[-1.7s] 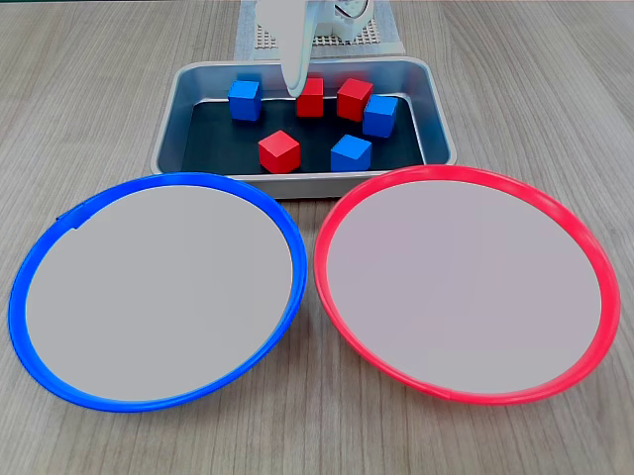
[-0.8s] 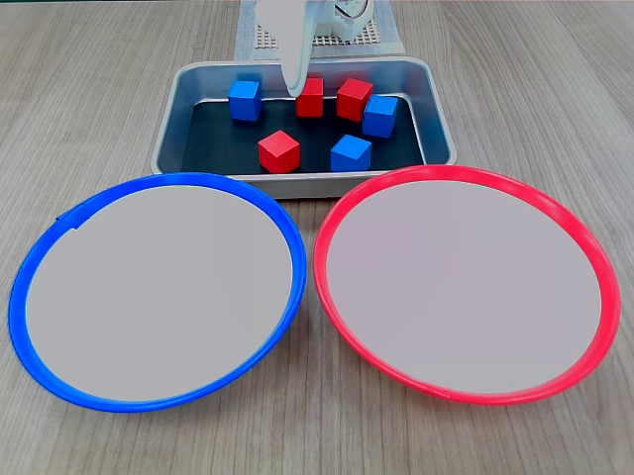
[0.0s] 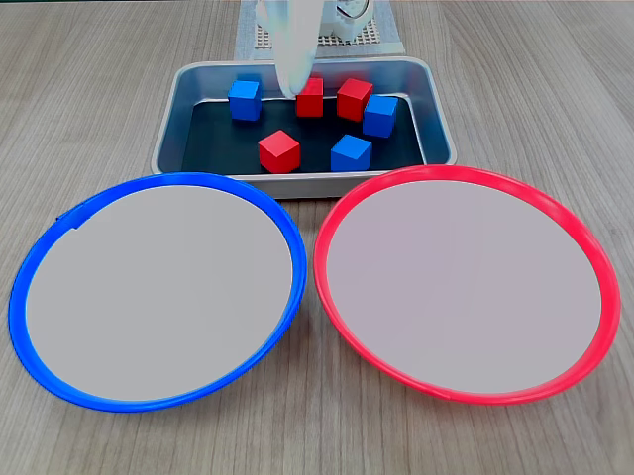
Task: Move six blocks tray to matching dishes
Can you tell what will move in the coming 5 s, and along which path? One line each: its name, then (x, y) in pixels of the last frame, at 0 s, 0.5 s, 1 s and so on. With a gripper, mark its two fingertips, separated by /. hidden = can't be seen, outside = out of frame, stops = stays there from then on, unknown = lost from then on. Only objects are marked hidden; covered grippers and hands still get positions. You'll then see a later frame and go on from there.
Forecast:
blue block: (351, 155) (312, 134) (272, 113) (154, 235) (195, 316) stops
red block: (279, 152) (279, 152) (279, 152) (279, 152) (279, 152) (279, 152) (278, 152) (277, 150) (340, 142) (471, 192) (440, 293)
white gripper: (288, 97)/(296, 93) (268, 97)/(296, 110) (249, 97)/(295, 126) (144, 189)/(187, 219) (192, 139)/(216, 141) (244, 132)/(300, 137) (251, 150)/(311, 149) (256, 159)/(306, 152) (321, 157)/(362, 148) (434, 172)/(508, 177) (356, 155)/(419, 166)

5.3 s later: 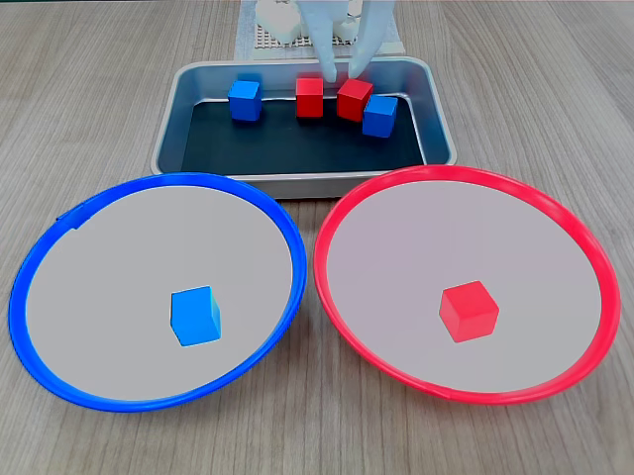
blue block: (379, 116) (379, 116) (379, 118) (379, 128) (344, 151) (178, 209) (154, 263) (130, 318) stops
blue block: (245, 101) (245, 101) (245, 101) (245, 101) (245, 101) hidden hidden (245, 101) (240, 101) (211, 132) (167, 234)
white gripper: (331, 81)/(353, 77) (343, 96)/(382, 84) (357, 117)/(386, 90) (365, 145)/(391, 117) (323, 160)/(369, 157) (161, 184)/(216, 200) (192, 125)/(245, 134) (223, 65)/(273, 69) (219, 111)/(258, 114) (188, 141)/(229, 149) (125, 204)/(161, 214)

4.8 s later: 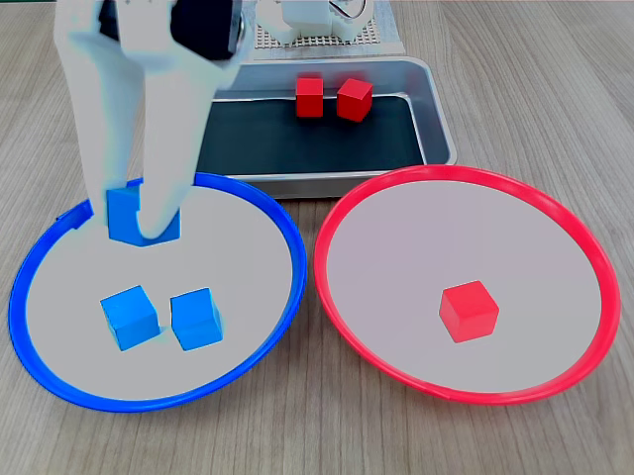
blue block: (144, 215) (201, 262) (194, 272) (188, 280) stops
red block: (309, 98) (309, 98) (309, 98) (309, 98) (309, 98) (300, 106) (322, 172) (363, 223) (402, 243) (441, 262) (441, 262)
white gripper: (105, 222)/(150, 237) (156, 178)/(178, 179) (233, 115)/(266, 114) (293, 70)/(335, 67) (284, 93)/(329, 88) (277, 109)/(318, 106) (298, 178)/(348, 180) (316, 187)/(368, 186) (320, 136)/(361, 124) (324, 85)/(355, 61) (341, 109)/(365, 87)

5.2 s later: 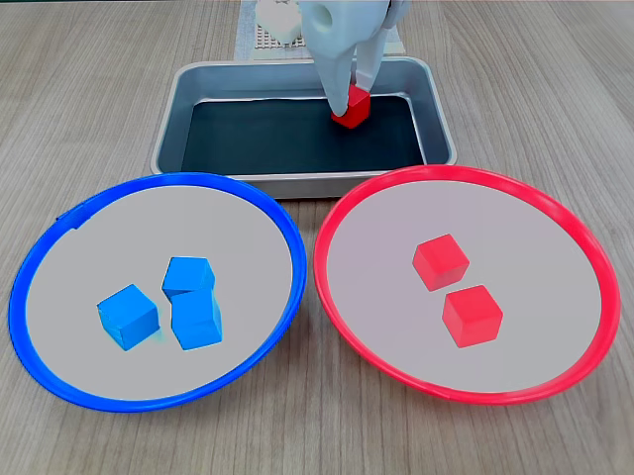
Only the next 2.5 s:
red block: (473, 316) (473, 316) (472, 316) (468, 333) stops
red block: (441, 262) (441, 262) (442, 267) (461, 289) (466, 294) (466, 294)
red block: (351, 106) (358, 147) (427, 177) (432, 246) (430, 262) (430, 262)
white gripper: (339, 116)/(363, 92) (338, 152)/(373, 137) (393, 197)/(450, 191) (414, 162)/(472, 140) (342, 85)/(362, 75) (306, 82)/(310, 79)

